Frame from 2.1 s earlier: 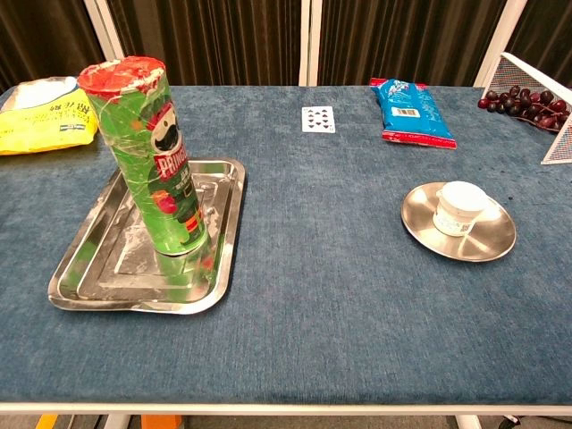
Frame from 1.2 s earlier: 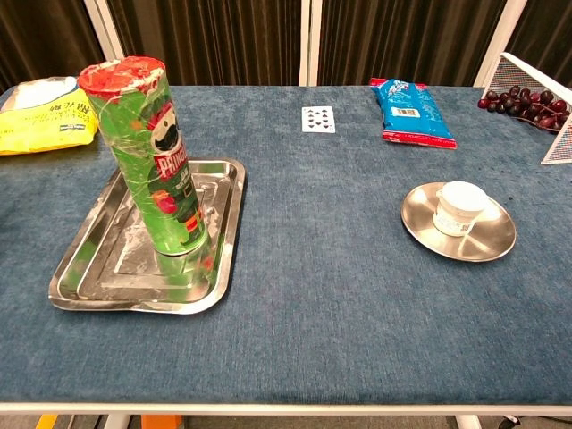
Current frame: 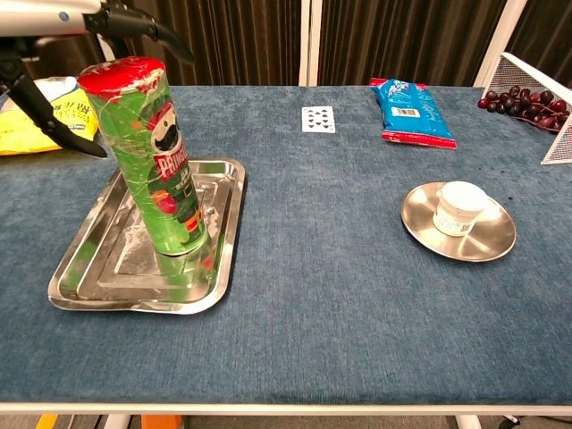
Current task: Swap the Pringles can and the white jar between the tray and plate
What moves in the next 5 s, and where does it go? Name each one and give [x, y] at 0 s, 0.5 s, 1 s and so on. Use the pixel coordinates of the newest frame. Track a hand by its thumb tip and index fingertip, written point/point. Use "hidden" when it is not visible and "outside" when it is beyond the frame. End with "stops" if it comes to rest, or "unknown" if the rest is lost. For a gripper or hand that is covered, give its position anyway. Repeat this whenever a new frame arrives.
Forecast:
green Pringles can: [150, 158] [156, 147] [206, 119] [269, 101] [292, 108] [299, 109] stops
small white jar: [459, 209] [459, 209] [459, 209] [459, 209] [459, 209] [459, 209] [459, 209] [459, 209] [459, 209] [458, 210] [439, 201]
left robot hand: [105, 155]/[191, 62] [124, 138]/[185, 79] [183, 103]/[232, 56] [253, 83]/[294, 41] [278, 92]/[322, 43] [279, 95]/[337, 34] outside outside outside outside outside
right robot hand: outside outside outside outside outside outside outside [546, 214]/[496, 113] [490, 229]/[442, 141] [464, 230]/[430, 176] [446, 220]/[418, 183]

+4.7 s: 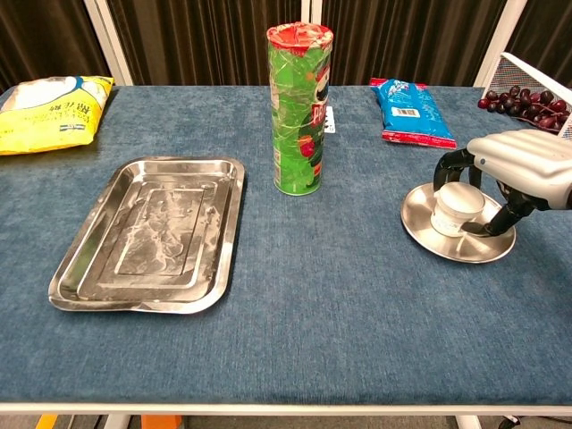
green Pringles can: [299, 109] [299, 109] [299, 109] [299, 109] [299, 109] [299, 109] [299, 109] [302, 107] [348, 63] [478, 92] [497, 138]
small white jar: [457, 210] [424, 194] [355, 219] [300, 239] stops
right robot hand: [462, 227]/[437, 190] [432, 214]/[402, 176] [364, 238]/[330, 202] [313, 248]/[268, 205] [329, 174]/[260, 104] [343, 26]/[289, 0] [327, 74]/[282, 8] [308, 87]/[284, 38] [363, 36]/[334, 9] [504, 74]/[466, 26] [522, 127]/[482, 72]

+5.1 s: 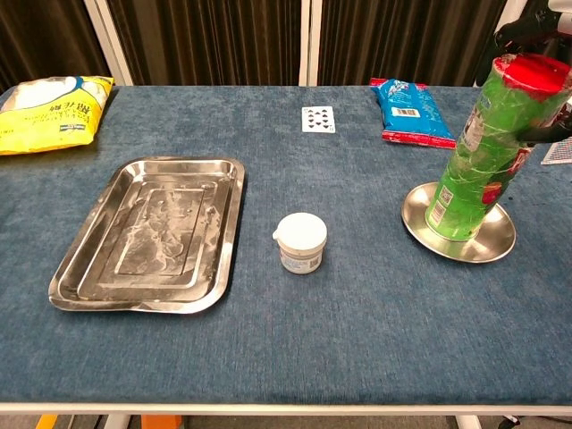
small white jar: [301, 242] [301, 242] [301, 242] [301, 242] [301, 242] [301, 242] [299, 245] [281, 223] [181, 186] [179, 198] [179, 205]
left robot hand: outside outside [105, 239]/[161, 130] [180, 250]/[243, 147] [253, 277]/[321, 191] [283, 283]/[338, 222] [299, 268]/[330, 240] [281, 247]/[312, 217] [184, 205]/[208, 174] [142, 202]/[175, 142] [117, 201]/[156, 123]

